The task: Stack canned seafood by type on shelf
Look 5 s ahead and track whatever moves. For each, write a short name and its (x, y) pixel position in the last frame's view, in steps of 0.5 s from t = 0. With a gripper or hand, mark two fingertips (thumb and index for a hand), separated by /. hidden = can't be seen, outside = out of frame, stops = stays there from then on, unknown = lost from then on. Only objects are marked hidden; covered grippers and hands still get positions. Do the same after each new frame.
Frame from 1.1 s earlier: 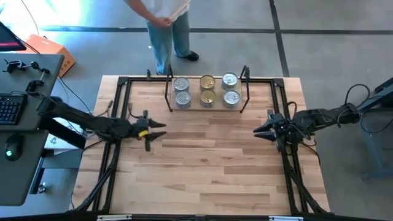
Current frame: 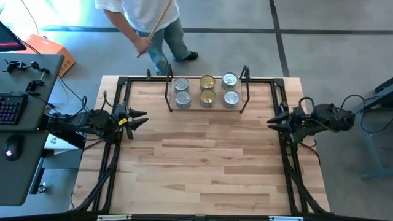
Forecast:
wooden stick: (166, 10) (161, 39) (184, 37) (172, 35) (180, 16) (178, 10) (169, 10) (167, 9) (169, 11) (175, 12) (194, 10)
hand on the right: (151, 42)/(147, 47) (148, 39)/(146, 43) (153, 36)/(149, 40) (155, 39)/(153, 43) (165, 29)/(163, 34) (162, 25)/(159, 29) (160, 33)/(158, 37) (153, 38)/(151, 43) (153, 38)/(151, 43) (157, 39)/(155, 44) (184, 20)/(182, 25)
robot's left gripper: (147, 113)/(149, 118) (151, 117)/(153, 122) (155, 119)/(156, 125) (155, 118)/(156, 123) (155, 118)/(156, 124) (156, 119)/(157, 125) (157, 119)/(157, 125) (156, 119)/(157, 125) (156, 119)/(157, 125) (153, 114)/(154, 120) (153, 111)/(154, 117)
robot's right gripper: (266, 126)/(266, 123) (260, 131)/(259, 128) (251, 132)/(250, 129) (249, 121)/(249, 119) (247, 124)/(247, 121) (248, 124)/(248, 121) (247, 127)/(247, 124) stops

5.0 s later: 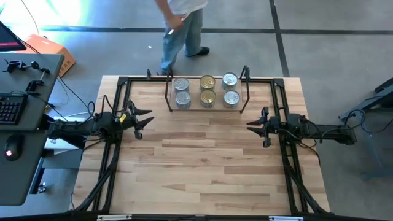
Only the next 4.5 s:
wooden stick: (194, 10) (217, 6) (251, 9) (258, 7) (272, 2) hidden hidden hidden hidden hidden
hand on the right: (184, 20)/(182, 25) (206, 21)/(206, 26) (246, 29)/(246, 34) (254, 28)/(253, 33) (273, 12)/(270, 17) outside outside outside outside outside

